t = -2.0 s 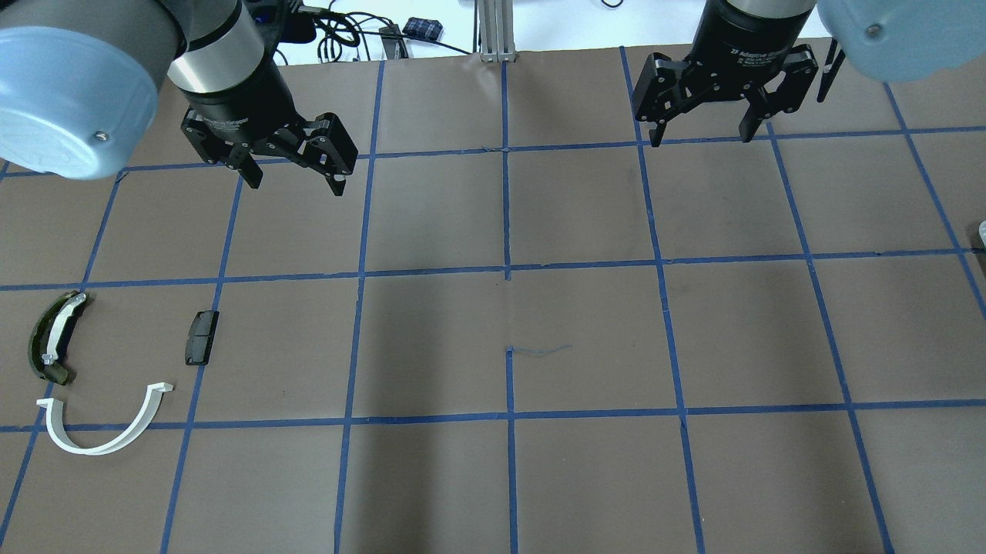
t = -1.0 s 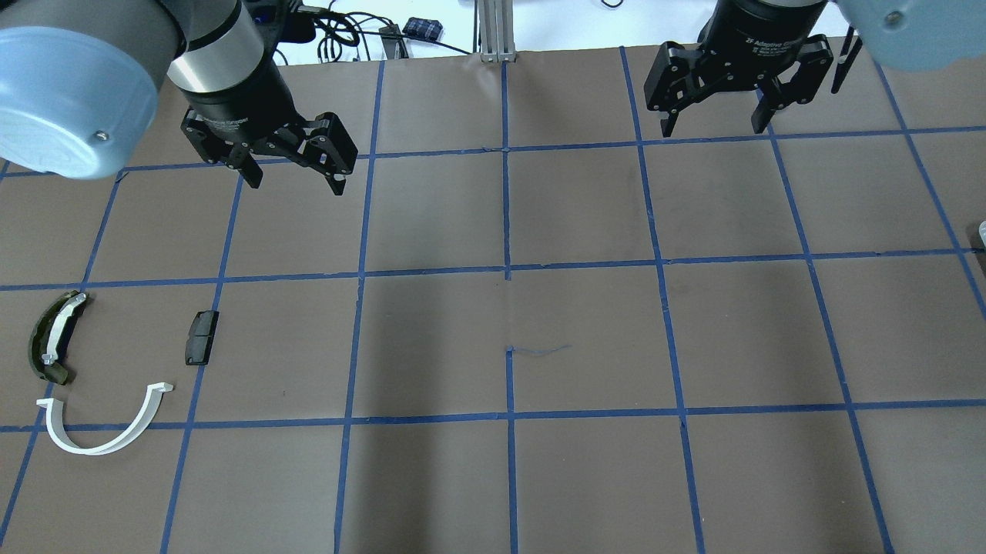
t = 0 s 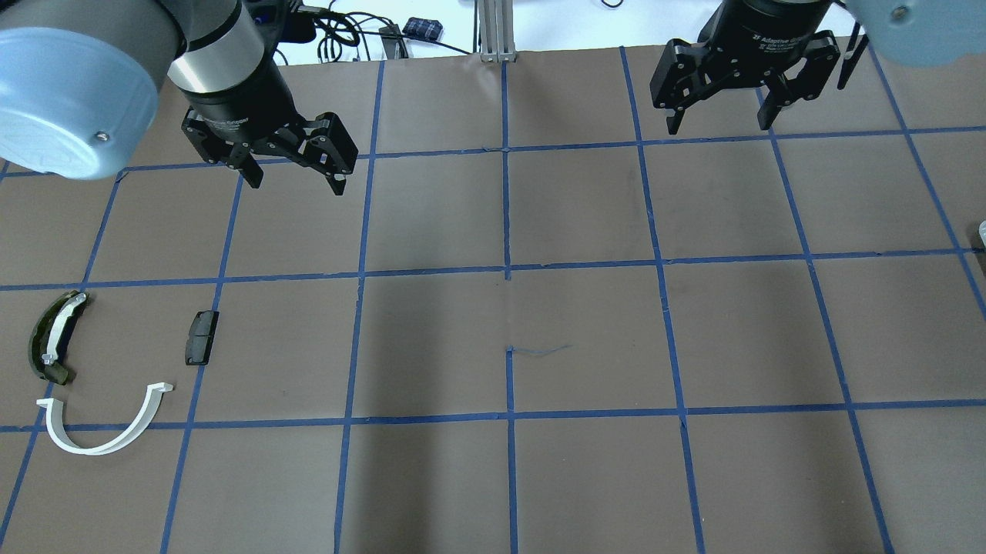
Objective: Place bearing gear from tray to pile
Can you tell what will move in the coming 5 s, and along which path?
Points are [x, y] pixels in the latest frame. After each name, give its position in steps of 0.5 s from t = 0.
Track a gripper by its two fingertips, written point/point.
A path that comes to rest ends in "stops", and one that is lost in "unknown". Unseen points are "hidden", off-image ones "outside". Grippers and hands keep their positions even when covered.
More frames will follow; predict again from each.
robot's right gripper: [676, 129]/[761, 123] [695, 127]/[780, 117] [715, 122]/[801, 110] [824, 99]/[909, 81] outside outside outside outside outside outside outside

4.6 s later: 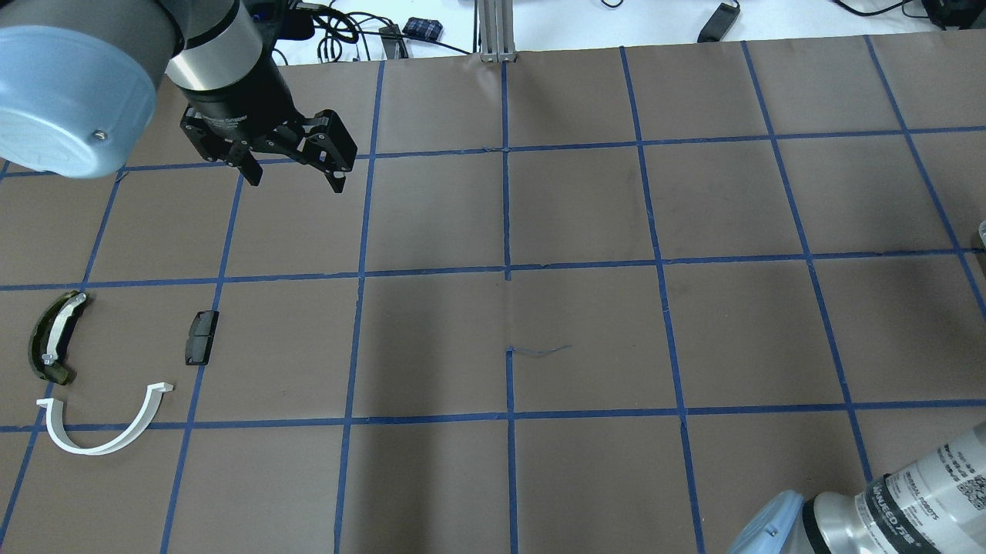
small black bearing gear: hidden hidden hidden hidden hidden hidden [786, 138] [586, 171] [519, 214] [501, 259] [501, 259]
robot's right gripper: outside outside outside outside outside outside [786, 122]/[805, 124] [571, 155]/[587, 160] [520, 238]/[533, 241] [514, 243]/[544, 250] [598, 184]/[662, 190]

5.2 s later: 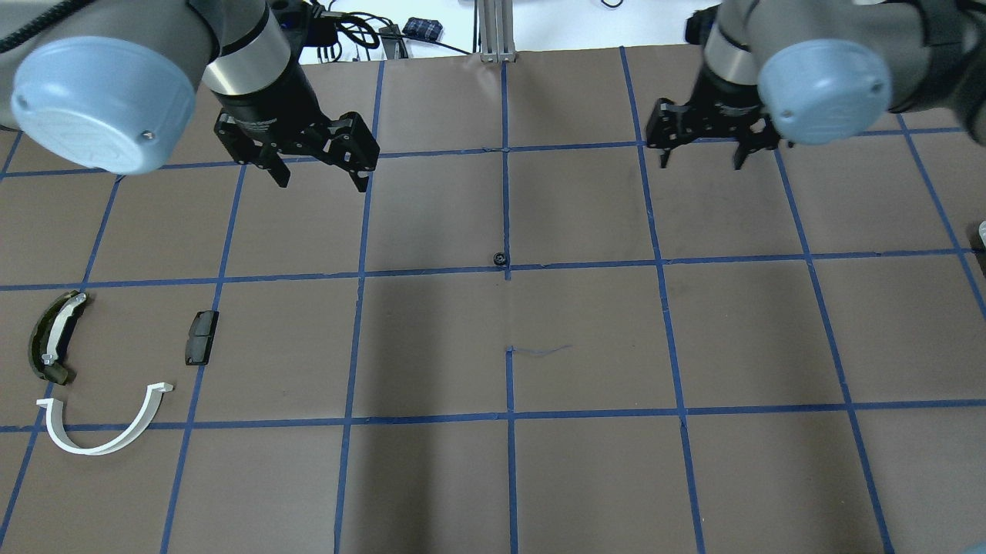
small black bearing gear: [501, 259] [501, 259] [501, 259] [501, 259] [501, 259] [500, 259] [498, 259] [432, 252] [355, 244] [275, 240] [155, 288]
robot's left gripper: [292, 183]/[363, 186] [396, 195]/[458, 192] [444, 227]/[502, 222] [465, 244]/[520, 241] [467, 254]/[519, 250] [471, 259]/[518, 253] [486, 259]/[506, 256] [488, 245]/[501, 243] [407, 228]/[420, 228] [263, 237]/[277, 241] [146, 288]/[158, 291]
robot's right gripper: [671, 164]/[740, 165] [914, 171]/[983, 153] outside outside outside outside outside outside outside outside outside

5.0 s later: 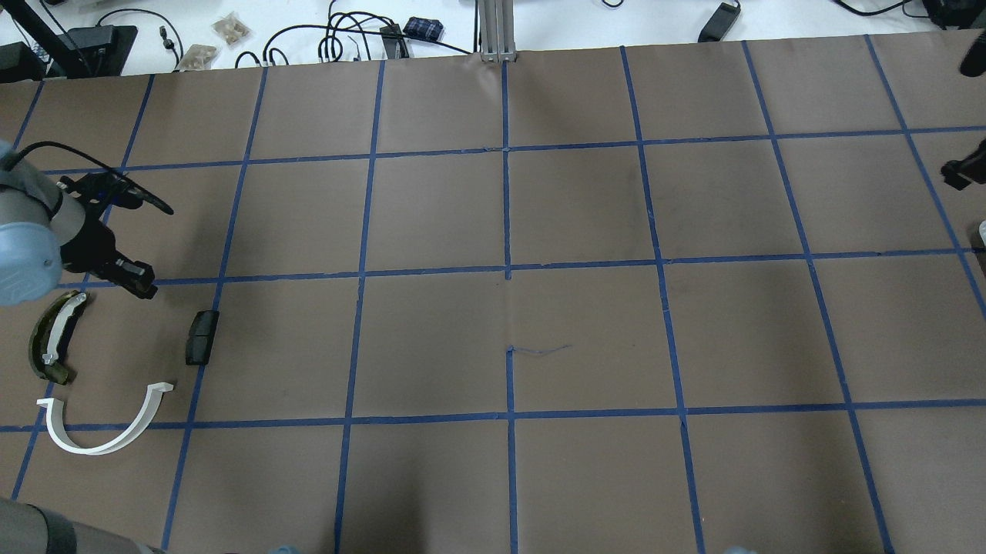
small black bearing gear: [148, 291] [142, 322] [139, 344] [140, 345] [140, 346] [140, 346] [140, 346] hidden hidden hidden hidden
small black bearing gear: [954, 180] [748, 198] [590, 220] [531, 249] [493, 270] stops
robot's left gripper: [143, 291]/[155, 294] [133, 338]/[145, 340] [116, 330]/[144, 336] [120, 270]/[164, 288] [174, 235]/[218, 256] [234, 202]/[281, 221] [351, 194]/[404, 203] [454, 228]/[507, 229] [462, 248]/[514, 248] [469, 260]/[513, 259] [479, 266]/[517, 266]
robot's right gripper: [973, 177]/[984, 165] [747, 188]/[763, 181] [569, 234]/[584, 231] [514, 264]/[528, 262] [499, 273]/[521, 269] [523, 221]/[581, 208] [649, 170]/[721, 156] [684, 160]/[763, 148] [691, 163]/[775, 159] [686, 147]/[771, 149] [679, 144]/[763, 147]

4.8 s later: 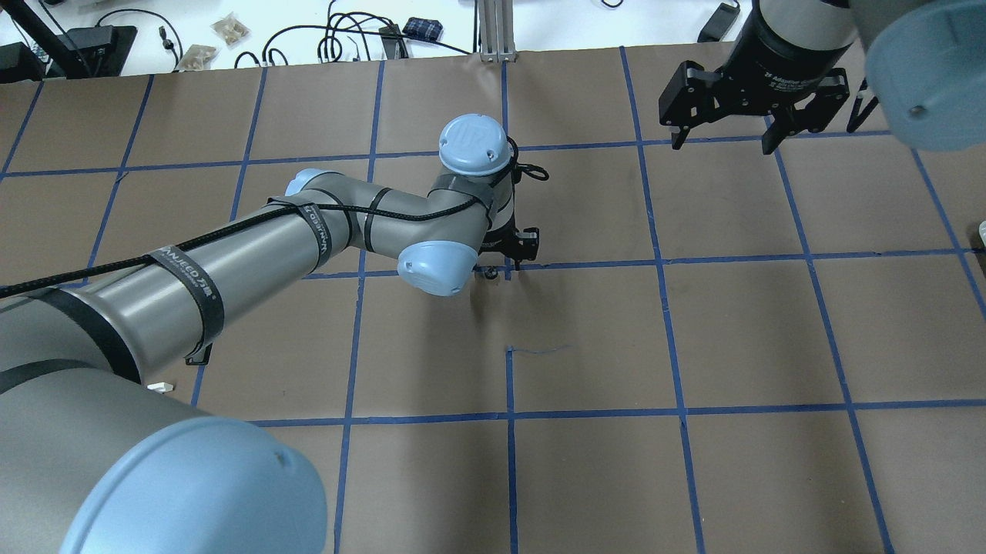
small black bearing gear: [491, 272] [494, 272] [495, 272] [462, 256] [378, 246] [234, 258] [172, 314] [163, 331] [163, 336] stops
robot's left gripper: [476, 264]/[516, 264] [481, 267]/[515, 267] [489, 270]/[506, 270] [481, 261]/[494, 261] [378, 237]/[393, 240] [214, 254]/[227, 259] [158, 311]/[170, 315] [157, 332]/[170, 336] [158, 335]/[170, 339] [155, 339]/[167, 342] [133, 323]/[169, 333]

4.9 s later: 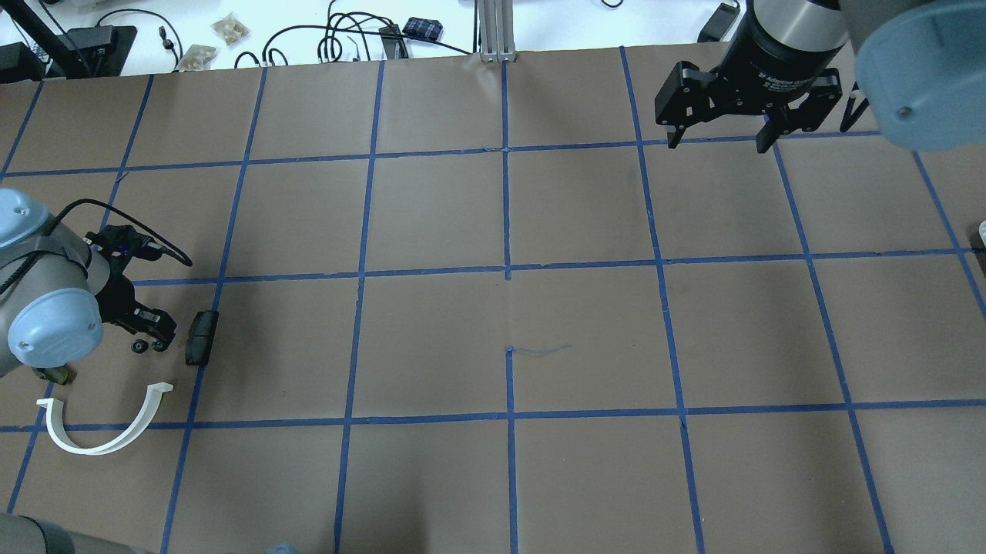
robot's left gripper: [142, 331]/[170, 339] [141, 255]/[193, 274] [232, 173]/[295, 190] [289, 161]/[363, 170] [255, 169]/[329, 172] [250, 168]/[324, 168] [249, 163]/[323, 165] [249, 167]/[323, 168] [246, 164]/[320, 166] stops

